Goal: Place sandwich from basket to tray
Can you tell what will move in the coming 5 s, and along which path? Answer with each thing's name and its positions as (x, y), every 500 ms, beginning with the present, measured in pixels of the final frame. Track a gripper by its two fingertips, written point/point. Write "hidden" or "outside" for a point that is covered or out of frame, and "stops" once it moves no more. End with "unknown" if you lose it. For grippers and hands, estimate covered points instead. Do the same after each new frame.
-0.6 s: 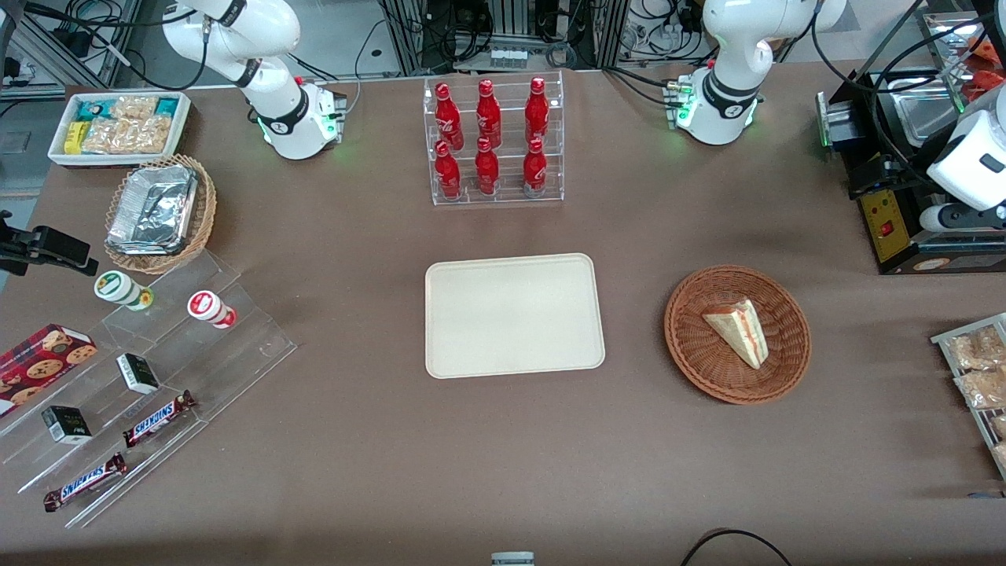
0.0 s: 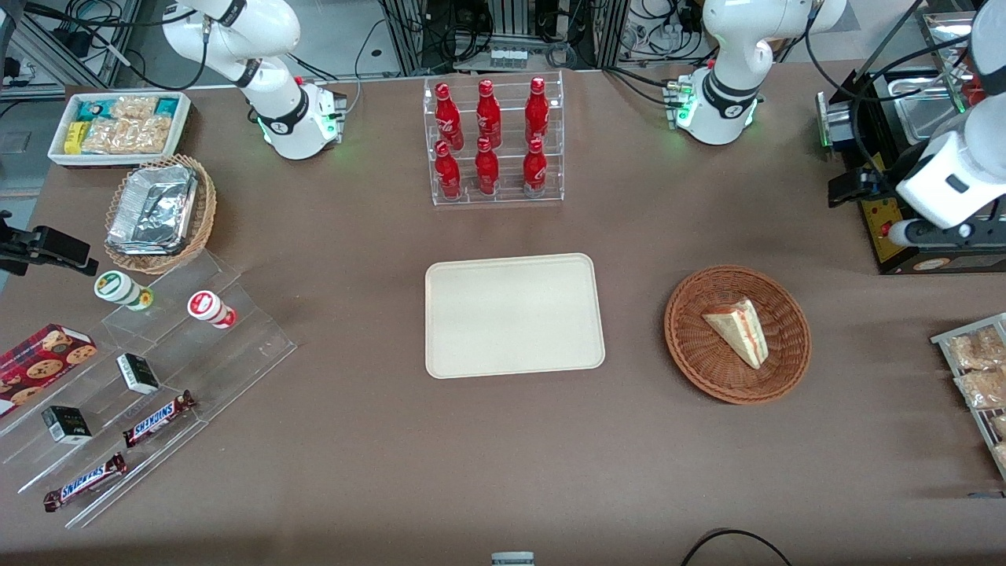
triangular sandwich: (739, 330) (739, 330) (739, 330) (739, 330) (739, 330) (739, 330) (737, 329) (728, 325) (718, 321) (696, 316) (597, 305)
gripper: (832, 202)/(895, 201) (806, 245)/(863, 245) (784, 272)/(836, 272) (745, 308)/(790, 291) (743, 326)/(776, 296) (735, 329)/(764, 299) (730, 330)/(757, 300) (731, 328)/(747, 306) (744, 321)/(751, 312) (691, 298)/(698, 295) (595, 277)/(603, 276)

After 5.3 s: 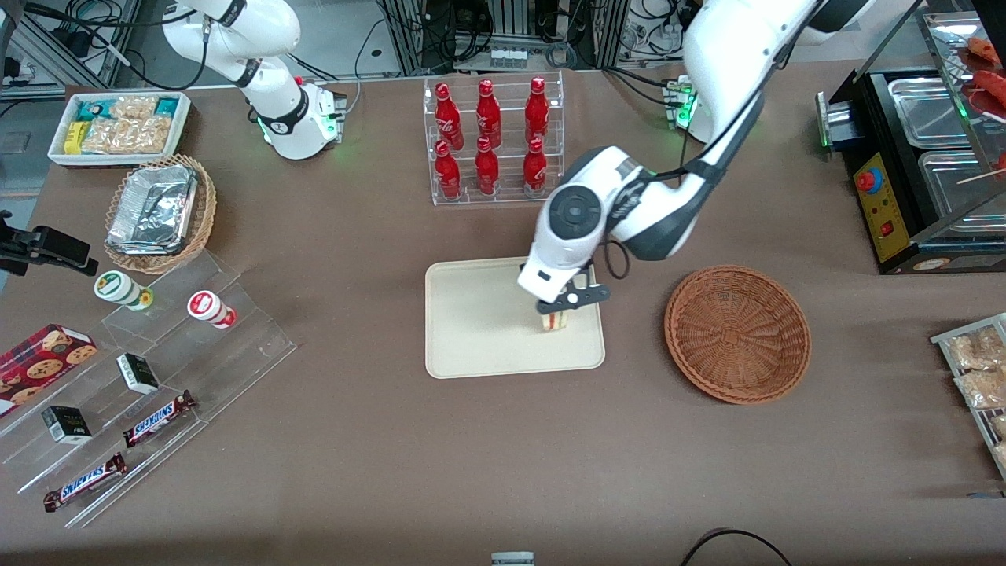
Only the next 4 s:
triangular sandwich: (552, 307) (530, 316) (516, 319) stops
gripper: (550, 277)/(557, 276) (521, 292)/(528, 290) (508, 298)/(515, 296) (512, 304)/(522, 300) (493, 304)/(532, 288) (522, 286)/(569, 272) (621, 294)/(673, 283) (678, 282)/(734, 274) (782, 233)/(842, 238)

